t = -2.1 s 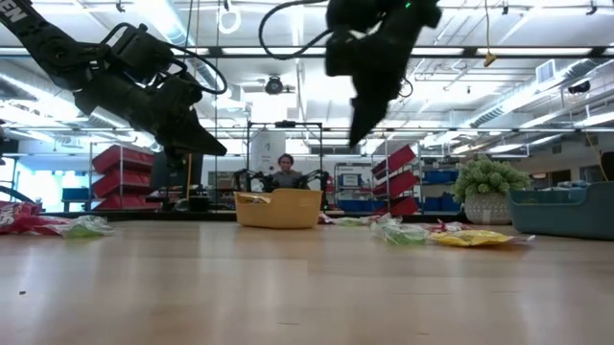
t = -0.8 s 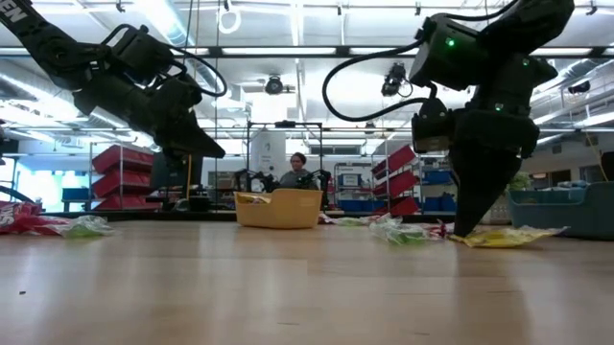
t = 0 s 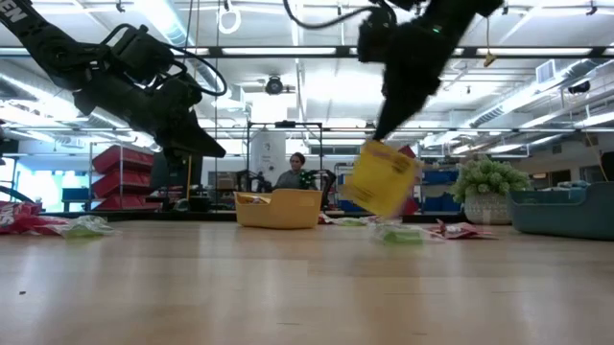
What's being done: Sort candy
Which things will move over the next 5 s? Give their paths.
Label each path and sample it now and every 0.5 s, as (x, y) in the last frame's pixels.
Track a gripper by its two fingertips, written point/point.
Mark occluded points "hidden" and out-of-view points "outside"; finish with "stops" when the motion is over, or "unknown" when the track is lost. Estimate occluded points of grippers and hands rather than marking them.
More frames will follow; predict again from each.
yellow candy packet: (382, 179) (336, 221) (333, 224) (333, 224) (334, 224) (336, 224) (336, 224) (338, 223) (330, 189) hidden hidden
robot's right gripper: (376, 137)/(376, 137) (322, 103)/(322, 103) (354, 157)/(353, 157) (343, 205)/(341, 199) (342, 228)/(341, 225) (329, 151)/(329, 151) (343, 223)/(340, 214) (341, 227)/(340, 226) (330, 167)/(330, 167) (292, 109)/(292, 109) (285, 129)/(285, 129)

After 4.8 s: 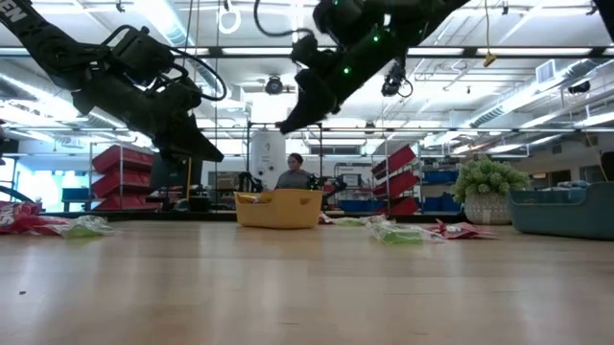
yellow plastic basket: (278, 209) (278, 209) (282, 208) (307, 208) stops
robot's left gripper: (222, 159)/(222, 159) (222, 159)/(222, 159) (222, 160)/(222, 159) (222, 159)/(222, 159) (222, 155)/(222, 155) (223, 154)/(223, 154) (215, 165)/(215, 165) (213, 167)/(213, 167) (209, 171)/(209, 171) stops
robot's right gripper: (284, 130)/(284, 130) (288, 169)/(288, 169) (310, 200)/(310, 200) (300, 186)/(300, 186) (375, 131)/(375, 131) outside/(607, 151) outside outside outside outside outside

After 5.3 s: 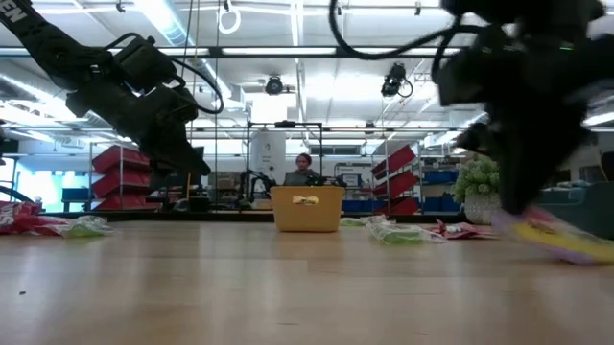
yellow candy packet: (556, 238) (364, 179) hidden hidden hidden hidden hidden hidden hidden hidden hidden
robot's right gripper: (507, 209)/(507, 209) (340, 126)/(340, 126) (305, 165)/(305, 165) (315, 190)/(315, 190) (314, 150)/(315, 150) (464, 153)/(464, 155) outside outside outside outside outside

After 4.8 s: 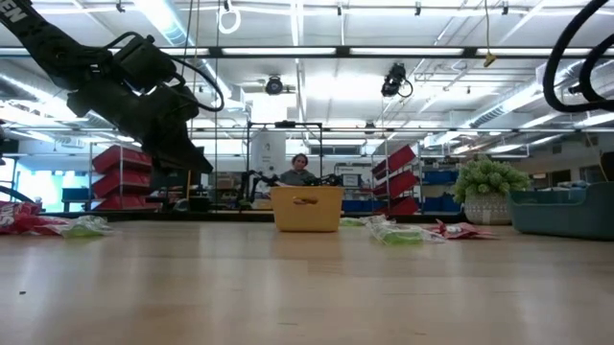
yellow candy packet: hidden hidden hidden hidden hidden hidden (520, 165) (320, 155) (316, 191) (311, 193) hidden
robot's right gripper: outside outside outside outside outside outside (452, 128)/(452, 129) (312, 148)/(312, 149) (308, 187)/(310, 186) (302, 156)/(306, 155) (293, 183)/(293, 183)

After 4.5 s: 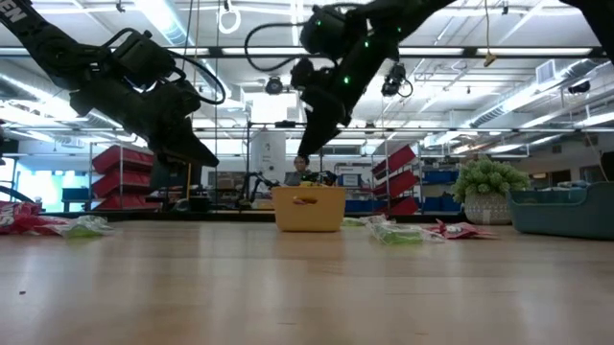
red candy packet: (428, 228) (428, 228) (428, 228) (428, 228) (428, 228) (422, 225) (439, 202) (513, 175) hidden hidden hidden
teal plastic basket: (570, 211) (570, 211) (570, 211) (570, 211) (570, 211) (570, 211) (570, 211) (570, 211) (549, 211) (505, 211) (456, 210)
robot's left gripper: (217, 164)/(217, 164) (218, 164)/(218, 164) (219, 162)/(219, 162) (218, 164)/(218, 164) (219, 163)/(219, 163) (219, 163)/(219, 163) (218, 164)/(218, 164) (218, 164)/(218, 164) (216, 166)/(216, 166) (166, 168)/(166, 168) (107, 184)/(107, 184)
robot's right gripper: (302, 156)/(306, 155) (293, 183)/(293, 183) (295, 189)/(295, 189) (299, 149)/(300, 150) (411, 185)/(409, 189) (436, 231)/(434, 230) (427, 200)/(426, 200) (543, 151)/(543, 151) (567, 194)/(567, 194) (509, 202)/(509, 202) (438, 195)/(438, 195)

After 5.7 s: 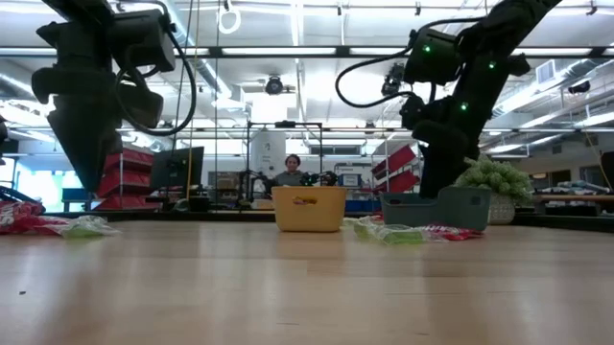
teal plastic basket: (436, 210) (436, 210) (436, 210) (436, 210) (420, 209) (411, 209) stops
red candy packet: (45, 225) (57, 220) (102, 207) (224, 159) (285, 129) (356, 148) (397, 172) (397, 188) hidden hidden hidden
robot's left gripper: (91, 192)/(86, 186) (80, 229)/(70, 234) (120, 219)/(119, 219) (240, 158)/(240, 158) (300, 119)/(300, 119) (375, 124)/(375, 124) (416, 179)/(416, 179) (415, 188)/(419, 188) (408, 144)/(410, 143) (342, 99)/(342, 99) (283, 85)/(283, 85)
robot's right gripper: (423, 197)/(431, 196) (423, 196)/(429, 193) (424, 175)/(427, 172) (497, 171)/(498, 171) (472, 197)/(472, 197) (458, 170)/(458, 170) (475, 138)/(475, 138) (473, 134)/(473, 134) (469, 130)/(469, 130) (456, 150)/(456, 151) (451, 220)/(454, 216)

